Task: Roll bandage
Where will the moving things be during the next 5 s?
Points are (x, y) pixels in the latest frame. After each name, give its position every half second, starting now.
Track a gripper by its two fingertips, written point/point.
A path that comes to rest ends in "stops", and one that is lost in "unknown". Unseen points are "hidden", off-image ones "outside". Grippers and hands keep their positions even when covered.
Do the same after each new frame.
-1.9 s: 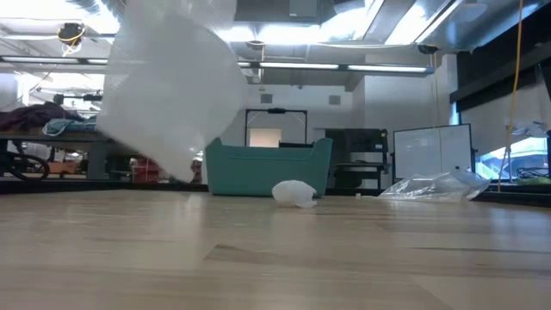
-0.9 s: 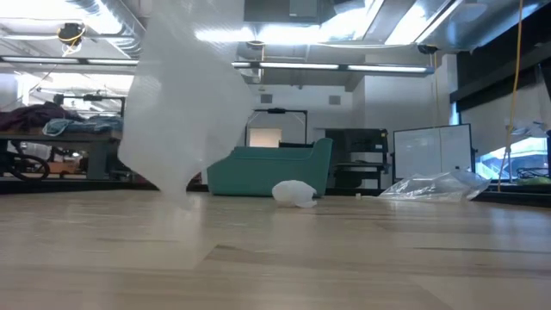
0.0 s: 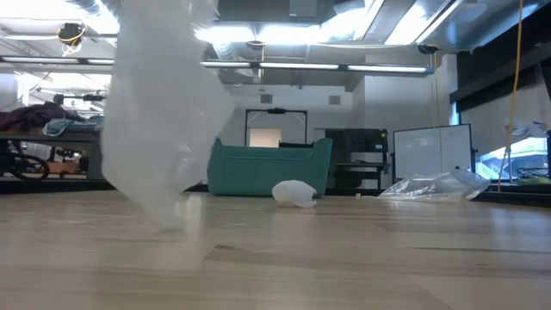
white gauze bandage: (160, 102) (133, 118) (151, 108) (174, 112) (176, 126) (178, 129) (188, 121) (198, 112) (214, 118) (220, 120) (213, 123)

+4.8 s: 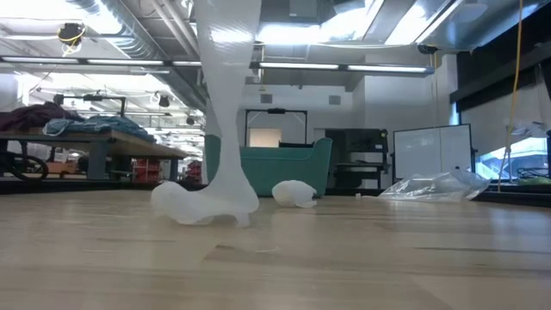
white gauze bandage: (219, 119) (206, 127) (145, 123) (83, 119) (67, 121) (77, 118) (91, 121) (106, 133) (103, 139) (82, 139) (62, 139)

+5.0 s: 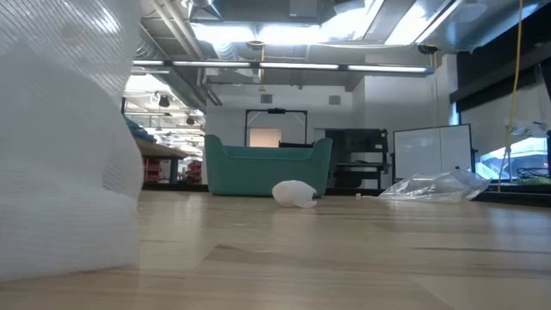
white gauze bandage: (60, 139) (70, 137) (64, 139) (86, 140) (149, 135) (192, 136) (193, 138) (158, 136) (115, 132) (104, 131) (112, 132)

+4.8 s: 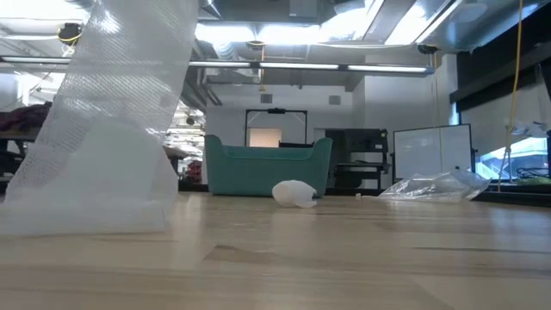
white gauze bandage: (110, 131) (114, 133) (114, 133) (117, 132) (120, 131) (123, 132) (129, 138) (146, 138) (139, 142) (140, 148) (115, 133)
robot's right gripper: outside outside outside outside outside outside outside outside outside outside (285, 41)/(279, 49)

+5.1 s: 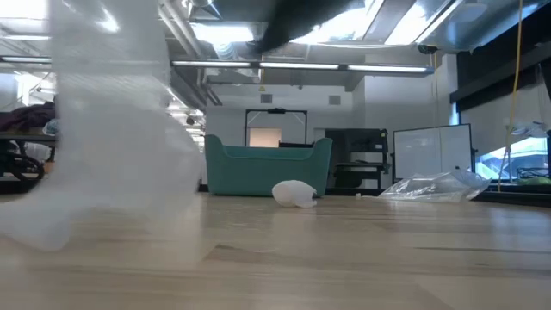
white gauze bandage: (108, 129) (22, 164) hidden hidden (2, 164) (169, 139) (248, 145) (179, 148) (187, 149) (194, 150) (201, 152)
robot's right gripper: (256, 43)/(252, 54) outside outside outside outside outside outside outside outside outside outside

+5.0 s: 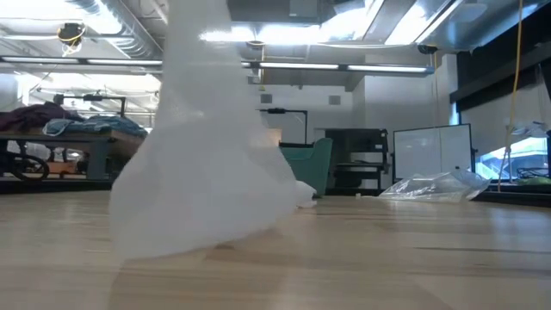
white gauze bandage: (201, 152) (190, 152) (178, 153) (174, 145) (172, 144) (174, 143) (191, 144) (211, 144) (219, 130) (178, 75) (286, 45)

